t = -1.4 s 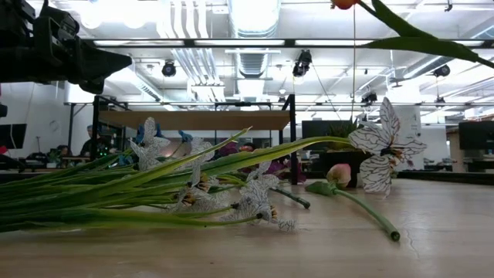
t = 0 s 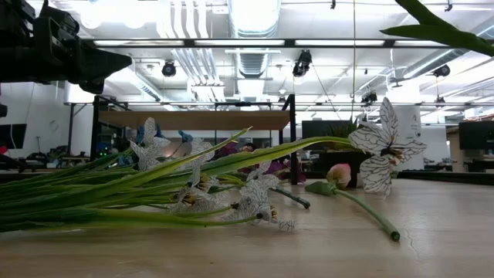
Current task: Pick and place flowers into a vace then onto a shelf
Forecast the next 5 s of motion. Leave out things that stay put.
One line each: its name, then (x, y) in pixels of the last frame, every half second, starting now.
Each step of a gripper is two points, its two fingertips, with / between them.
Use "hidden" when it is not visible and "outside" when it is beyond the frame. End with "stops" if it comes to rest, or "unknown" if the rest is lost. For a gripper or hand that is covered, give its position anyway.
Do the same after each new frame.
robot's left gripper: (129, 62)/(129, 62) (129, 62)/(129, 62) (129, 62)/(129, 62) (129, 62)/(129, 62) (129, 62)/(129, 62) (129, 62)/(129, 62) (129, 62)/(129, 62) (129, 62)/(129, 62) (129, 62)/(129, 62) (129, 58)/(129, 58) (128, 48)/(125, 42)
robot's right gripper: outside outside outside outside outside outside outside outside outside (405, 13)/(404, 14) (412, 8)/(411, 9)

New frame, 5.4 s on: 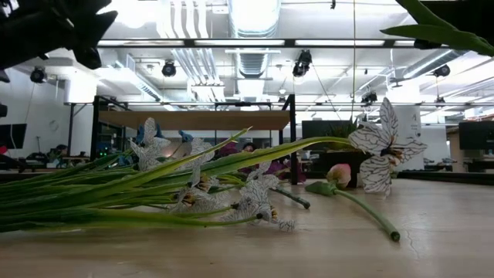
orange tulip: (435, 26) (435, 26) (435, 26) (435, 26) (435, 26) (434, 27) (432, 29) (428, 31) (416, 37) (435, 30) (436, 29)
robot's left gripper: (117, 11)/(111, 1) (126, 16)/outside outside (214, 32)/(218, 9) (240, 66)/(252, 43) (259, 79)/(278, 58) (300, 99)/(327, 83) (291, 144)/(321, 134) (300, 176)/(331, 165) (312, 164)/(343, 151) (310, 175)/(341, 163)
robot's right gripper: (412, 8)/(411, 8) (409, 13)/(407, 14) (408, 14)/(406, 15) (395, 28)/(394, 29) (388, 36)/(388, 36) (395, 13)/(395, 13) (395, 16)/(395, 16) (395, 22)/(396, 21) stops

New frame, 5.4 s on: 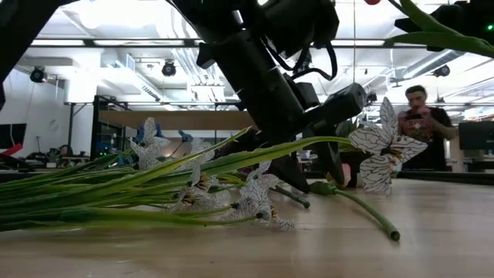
pink tulip: (347, 195) (323, 192) (306, 153) (300, 98) (302, 59) (296, 31) (274, 16) (303, 144) (311, 180) stops
white flower bunch with long leaves: (189, 179) (186, 178) (167, 177) (151, 177) (152, 180) stops
robot's left gripper: (310, 178)/(336, 169) (314, 180)/(317, 179) (312, 127)/(312, 127) (302, 57)/(302, 57) (295, 36)/(295, 36) (296, 4)/(296, 4) outside outside (281, 1)/(282, 0) (287, 80)/(287, 79) (301, 136)/(299, 140)
robot's right gripper: (395, 22)/(396, 22) (395, 22)/(396, 22) (395, 22)/(396, 22) (397, 17)/(398, 17) (396, 17)/(397, 17) (394, 19)/(394, 19) (394, 6)/(395, 10) outside outside outside/(387, 3) (390, 3)/(386, 10)

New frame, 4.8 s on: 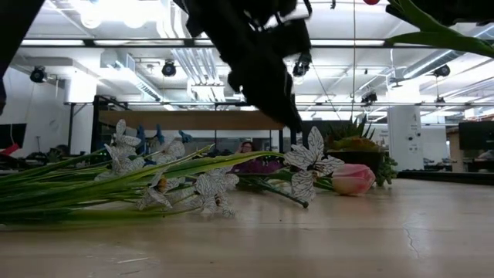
pink tulip: (310, 182) (310, 182) (310, 172) (310, 148) (305, 107) (265, 23) hidden hidden hidden (281, 14) (289, 13)
robot's left gripper: (300, 119)/(298, 121) (299, 156)/(298, 162) (302, 165)/(301, 168) (303, 161)/(303, 161) (300, 83)/(300, 83) outside outside outside outside outside outside
robot's right gripper: (390, 1)/(386, 8) (390, 4)/(386, 10) (390, 3)/(386, 10) (390, 4)/(386, 11) (390, 6)/(385, 12) (391, 2)/(386, 9) outside outside outside outside outside

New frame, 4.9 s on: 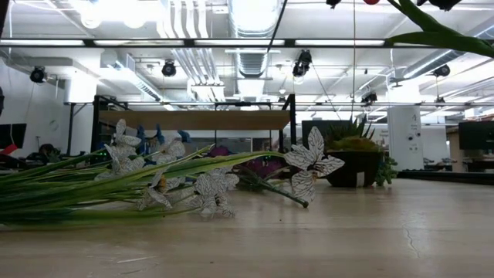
pink tulip: (281, 14) (320, 12) (360, 9) (384, 8) hidden hidden hidden (483, 5) hidden hidden hidden
robot's left gripper: outside outside outside outside outside (133, 6)/outside (135, 11)/(131, 4) (135, 12)/(132, 5) (135, 13)/(132, 5) (135, 16)/(132, 9) (136, 18)/(132, 11)

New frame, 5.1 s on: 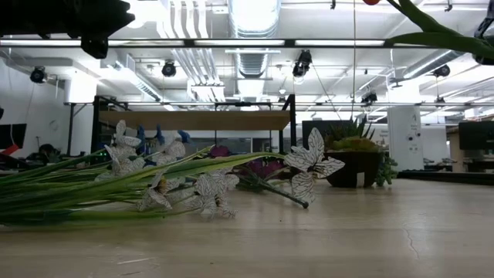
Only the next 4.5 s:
pink tulip: hidden hidden hidden hidden hidden hidden (482, 8) (465, 11) (471, 11) (471, 11)
orange tulip: (431, 30) (431, 30) (431, 30) (433, 29) (435, 28) (441, 24) (448, 20) stops

